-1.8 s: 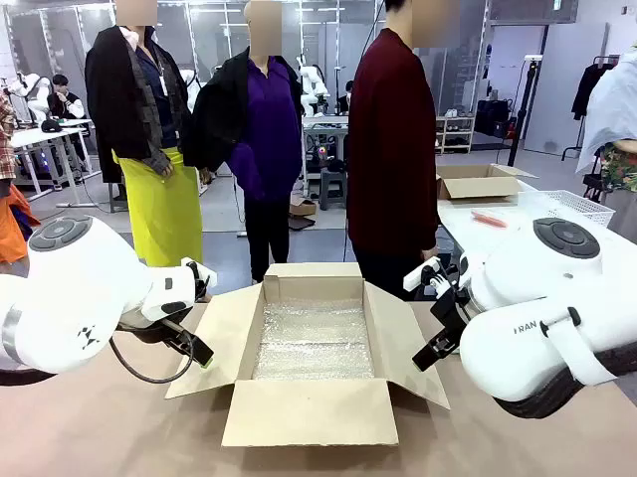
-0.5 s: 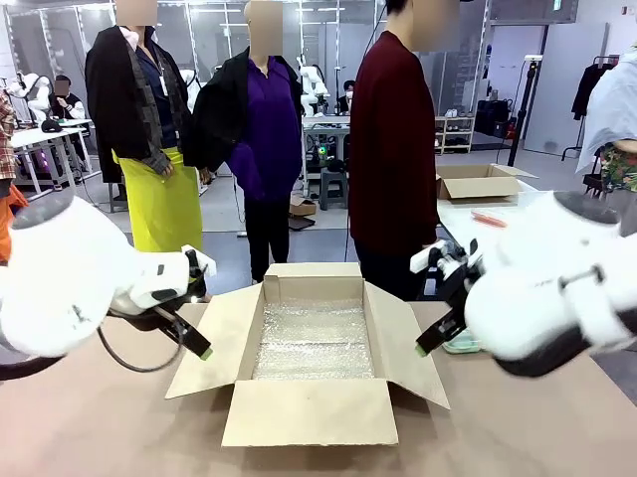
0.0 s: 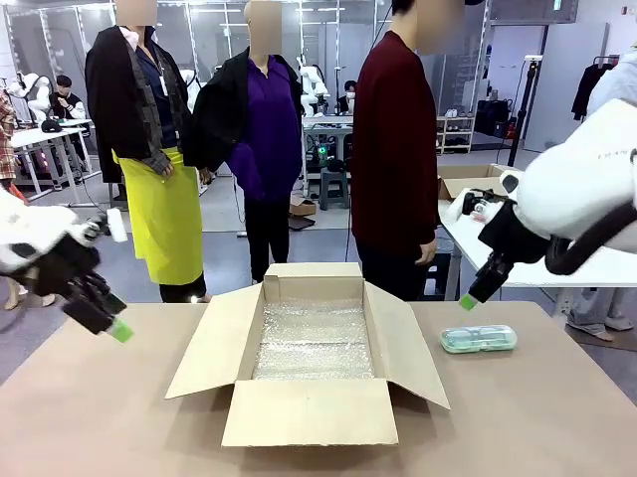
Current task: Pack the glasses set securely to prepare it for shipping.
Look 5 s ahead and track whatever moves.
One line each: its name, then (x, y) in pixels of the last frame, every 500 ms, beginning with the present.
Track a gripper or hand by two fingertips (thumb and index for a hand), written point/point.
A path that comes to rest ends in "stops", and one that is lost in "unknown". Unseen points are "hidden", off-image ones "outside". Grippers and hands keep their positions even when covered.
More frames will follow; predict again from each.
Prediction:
mint green glasses case: (479, 339) (479, 339) (479, 339) (479, 339) (479, 339) (479, 339) (479, 339) (480, 339) (481, 339) (477, 330) (456, 283)
pink glasses case: (489, 218) (489, 218) hidden hidden hidden hidden (462, 176) (464, 176) (466, 175) (468, 175) hidden
hand on the right: (429, 259)/(416, 263) (459, 226)/(455, 238) (480, 198)/(481, 210) outside outside outside (466, 171)/(472, 177) (466, 171)/(471, 179) (466, 172)/(470, 181) (466, 172)/(469, 182) outside
hand on the left: outside (485, 183)/(493, 187) outside outside outside outside (450, 176)/(459, 180) (453, 173)/(463, 175) (456, 169)/(467, 171) (459, 166)/(471, 167) outside
robot's left gripper: (132, 339)/(124, 311) (106, 313)/(109, 288) stops
robot's right gripper: (480, 281)/(463, 306) (470, 271)/(464, 298) (471, 279)/(469, 306) (475, 310)/(487, 332) (474, 316)/(486, 340) (478, 324)/(488, 348) (474, 330)/(484, 354) (475, 340)/(486, 363) (476, 341)/(484, 360) (477, 331)/(484, 348) (460, 274)/(466, 289)

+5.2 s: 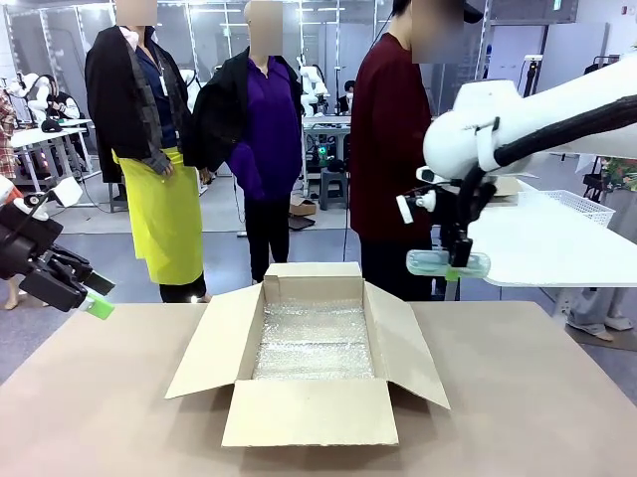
mint green glasses case: (448, 264) (382, 270) (323, 280) (310, 302) (316, 320) stops
pink glasses case: hidden hidden hidden hidden hidden (480, 263) (482, 322) (487, 339) stops
hand on the right: outside outside outside outside outside (476, 262)/(477, 278) (476, 299)/(471, 320) (480, 312)/(475, 332) (456, 292)/(447, 302) (426, 265)/(411, 265) (430, 255)/(416, 257)
hand on the left: outside outside outside outside outside outside outside outside outside (445, 202)/(457, 201) (441, 189)/(448, 198)
robot's right gripper: (441, 264)/(447, 278) (369, 260)/(371, 274) (323, 281)/(323, 295) (311, 301)/(310, 315) (317, 306)/(315, 325) (316, 300)/(314, 320) (317, 300)/(315, 321) (317, 300)/(315, 321) (318, 297)/(315, 317) (340, 261)/(333, 280) (387, 244)/(375, 264)

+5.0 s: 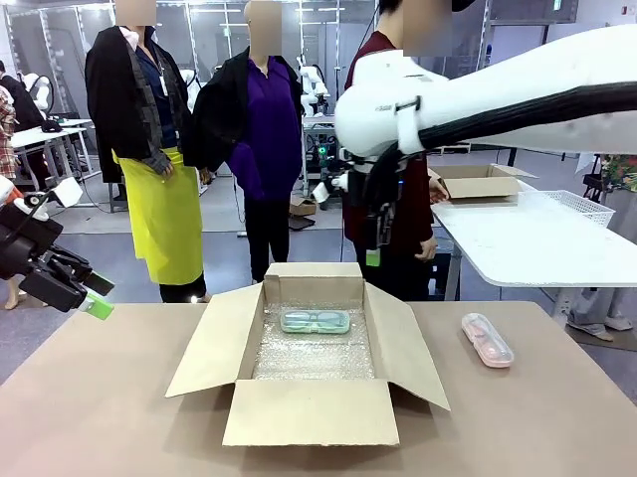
brown cardboard box: (478, 184) (478, 184) (478, 184) (472, 185) (461, 188) (453, 190) (459, 176) (473, 199) (476, 207) stops
clear bubble wrap sheet: hidden hidden hidden hidden (493, 255) (495, 252) (523, 217) (543, 172) (544, 155) (527, 162) (505, 176)
hand on the right: (430, 255)/(416, 257) (439, 245)/(428, 253) (483, 220)/(481, 232) (488, 243)/(496, 252) (475, 240)/(468, 250) (486, 232)/(485, 245) (515, 195)/(517, 209) (536, 142)/(539, 151) (544, 123)/(540, 133) (506, 104)/(508, 113) (494, 116)/(496, 126)
hand on the left: (441, 189)/(448, 198) (436, 188)/(440, 197) (457, 178)/(465, 174) (448, 183)/(455, 189) outside outside outside outside outside (466, 155)/(476, 167) (459, 163)/(467, 174)
robot's right gripper: (387, 244)/(375, 264) (476, 258)/(451, 274) (555, 284)/(514, 293) (564, 289)/(519, 294) (564, 289)/(519, 295) (560, 292)/(516, 297) (543, 306)/(499, 308) (536, 310)/(493, 309) (515, 318)/(475, 317) (506, 334)/(466, 331) (502, 340)/(463, 338)

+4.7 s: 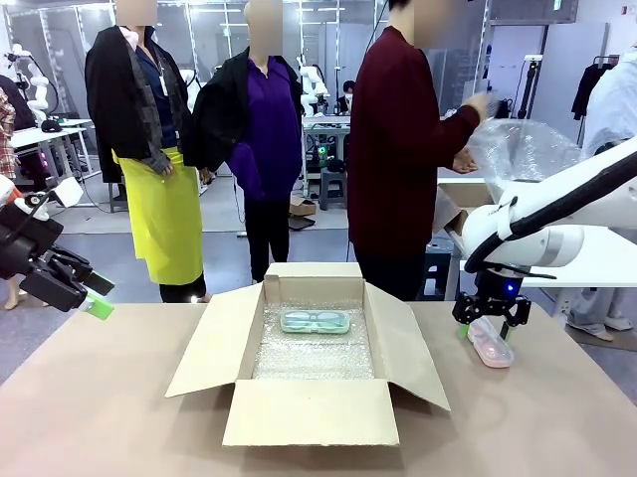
pink glasses case: (488, 340) (488, 340) (489, 341) (489, 316) (485, 286) (454, 266) (383, 264) (345, 290) (324, 312) (318, 331) (319, 346)
clear bubble wrap sheet: (520, 164) (495, 184) (470, 204) (470, 208) (471, 211) (475, 210) (482, 209) (487, 210) hidden hidden hidden
hand on the right: (491, 96)/(495, 104) (496, 129)/(497, 140) (501, 162)/(499, 175) outside outside (465, 211)/(463, 220) (481, 202)/(476, 211) (490, 196)/(484, 206) outside outside outside
hand on the left: (466, 155)/(476, 167) (454, 169)/(461, 178) (442, 183)/(446, 189) outside outside outside outside outside outside outside outside
robot's right gripper: (503, 339)/(464, 337) (501, 341)/(464, 339) (498, 347)/(469, 347) (493, 339)/(470, 338) (495, 284)/(467, 285) (466, 269)/(443, 273) (378, 266)/(369, 278) (338, 296)/(334, 311) (319, 317)/(315, 331) (319, 335)/(315, 349) (320, 340)/(315, 358)

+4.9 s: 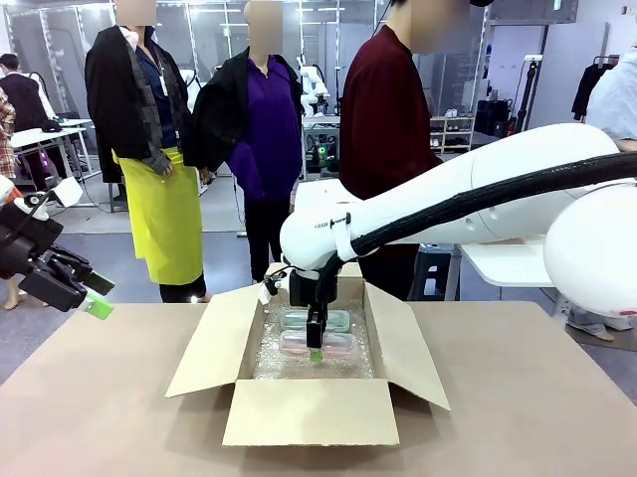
robot's left gripper: (108, 314)/(110, 290) (108, 314)/(110, 290) (108, 314)/(110, 290) (108, 314)/(110, 290) (108, 314)/(110, 290) (108, 314)/(109, 290) (108, 314)/(109, 290) (108, 314)/(109, 290) (108, 314)/(109, 290) (108, 314)/(109, 290) (140, 288)/(129, 289)
robot's right gripper: (320, 341)/(315, 358) (322, 336)/(315, 357) (322, 332)/(316, 354) (322, 334)/(316, 355) (322, 334)/(316, 355) (326, 319)/(318, 339) (361, 278)/(347, 295) (413, 265)/(402, 285) (485, 251)/(480, 271) (509, 250)/(510, 275) (508, 252)/(508, 276)

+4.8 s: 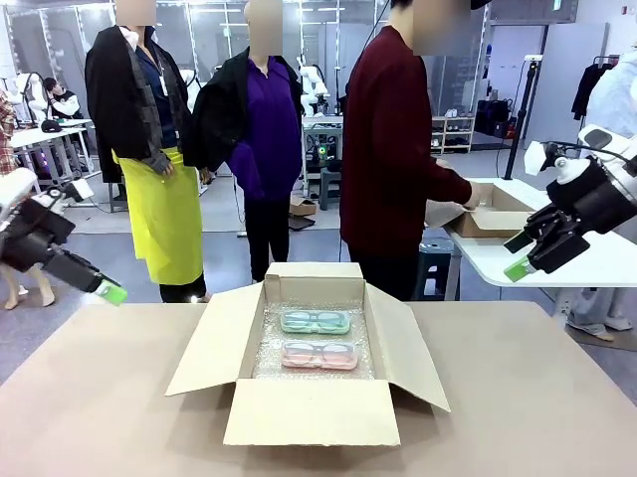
mint green glasses case: (316, 321) (316, 321) (316, 321) (316, 321) (316, 321) (316, 321) (316, 321) (316, 321) (311, 322) (306, 323) (251, 321)
pink glasses case: (320, 355) (320, 355) (320, 355) (320, 355) (320, 355) (320, 355) (320, 355) (320, 355) (313, 356) (306, 358) (246, 356)
open cardboard box lined with bubble wrap: (312, 350) (312, 350) (312, 350) (312, 350) (312, 350) (312, 350) (312, 350) (312, 350) (303, 351) (295, 353) (231, 351)
hand on the right: (483, 195)/(479, 207) (448, 222)/(445, 233) (413, 248)/(411, 259) (391, 267)/(389, 278) (391, 273)/(387, 284) (399, 277)/(394, 288) (395, 281)/(390, 290) (400, 270)/(394, 278) (401, 268)/(395, 276) stops
robot's left gripper: (122, 302)/(116, 291) (150, 278)/(140, 293) (152, 284)/(145, 310) (172, 312)/(162, 344) (183, 317)/(174, 353) (198, 316)/(191, 354) (202, 321)/(198, 342) (200, 327)/(200, 333) (199, 327)/(199, 328) (182, 320)/(182, 321) (126, 317)/(126, 318)

